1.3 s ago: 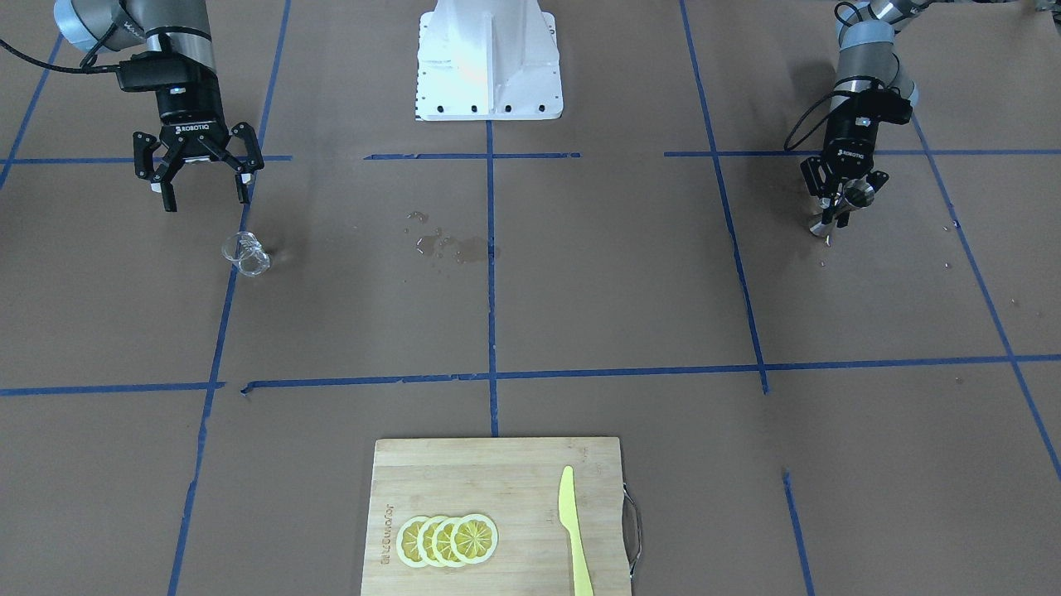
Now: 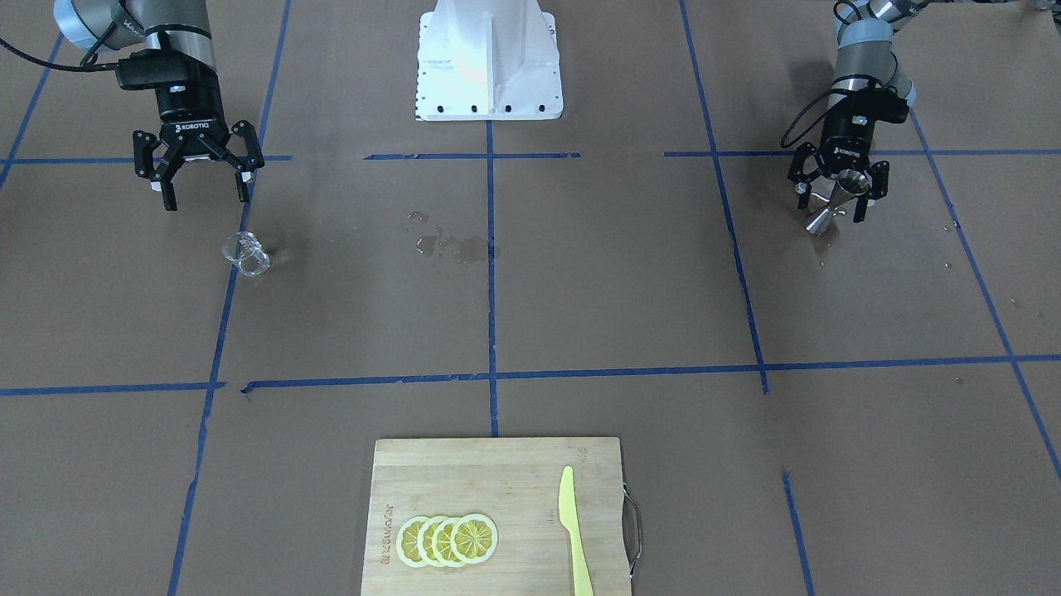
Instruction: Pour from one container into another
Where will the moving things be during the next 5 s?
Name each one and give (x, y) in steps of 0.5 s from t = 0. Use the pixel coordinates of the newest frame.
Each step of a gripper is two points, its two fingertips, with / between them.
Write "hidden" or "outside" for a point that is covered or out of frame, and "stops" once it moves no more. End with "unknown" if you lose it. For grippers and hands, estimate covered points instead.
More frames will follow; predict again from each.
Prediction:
robot's left gripper: (854, 223)/(806, 212) (858, 220)/(806, 208) (876, 210)/(824, 195) (854, 194)/(806, 177) (895, 185)/(846, 168) (939, 184)/(891, 165) (980, 187)/(925, 170) (987, 200)/(922, 187) (1012, 251)/(933, 239) outside/(1015, 295) outside
robot's right gripper: (243, 203)/(175, 211) (243, 202)/(176, 210) (243, 201)/(176, 210) (243, 202)/(175, 210) (243, 202)/(176, 210) (245, 202)/(177, 211) (245, 203)/(177, 212) (246, 203)/(179, 211) (245, 205)/(178, 214) (218, 239)/(147, 247) (146, 312)/(65, 321)

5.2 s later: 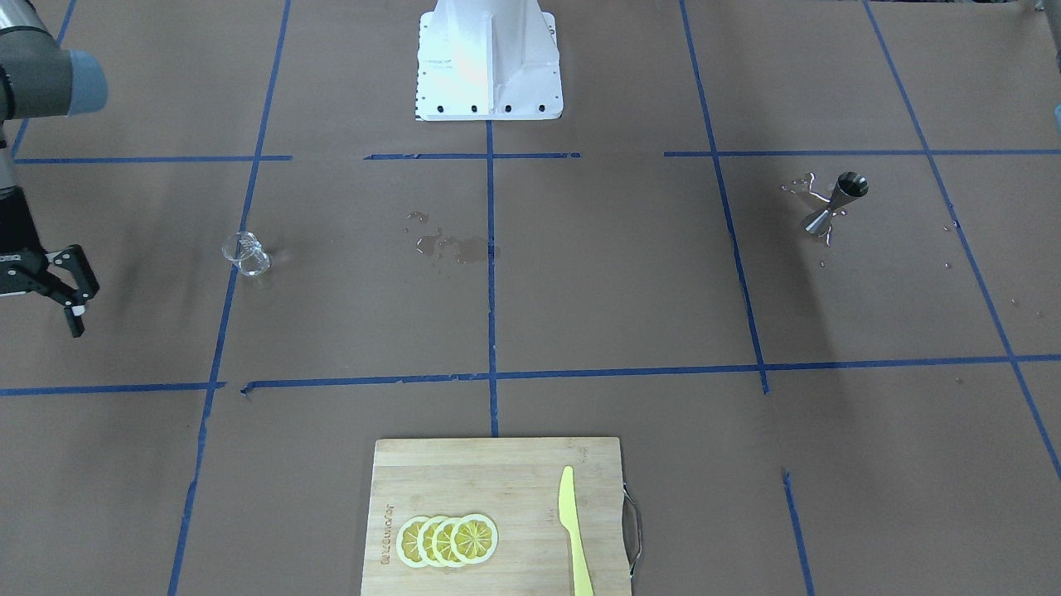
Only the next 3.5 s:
robot's left gripper: outside outside outside outside outside/(1059, 200) outside/(1050, 192) outside outside
robot's right gripper: (85, 334)/outside outside outside outside outside outside stops

